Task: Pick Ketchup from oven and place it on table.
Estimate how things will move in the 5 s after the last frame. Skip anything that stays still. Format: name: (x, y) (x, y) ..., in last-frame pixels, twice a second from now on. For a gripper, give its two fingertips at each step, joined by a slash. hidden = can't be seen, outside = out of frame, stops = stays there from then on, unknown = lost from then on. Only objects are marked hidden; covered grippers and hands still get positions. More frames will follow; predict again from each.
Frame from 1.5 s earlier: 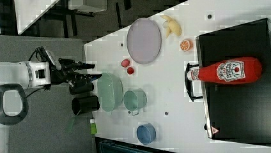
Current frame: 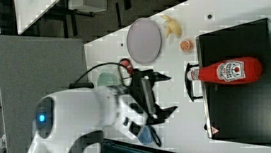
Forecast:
red plush ketchup bottle: (229, 71) (229, 71) (231, 72) (233, 74) (229, 75) (193, 73) (149, 72) (94, 73) (120, 77) (151, 82) (161, 84)
black robot gripper: (171, 78)/(177, 107) (209, 67)/(213, 100) (215, 66)/(218, 96) (222, 66)/(223, 91) (222, 65)/(223, 87) (188, 61)/(192, 85) (145, 60)/(154, 83) (90, 66)/(104, 80) (117, 71)/(129, 85) (148, 77)/(158, 90) (136, 74)/(146, 88)

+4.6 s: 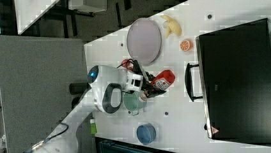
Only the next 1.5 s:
red plush ketchup bottle: (159, 84) (162, 85) (165, 86) (167, 87)
black robot gripper: (157, 79)/(166, 91) (128, 72)/(138, 87) (99, 66)/(110, 82) (74, 60)/(86, 79)

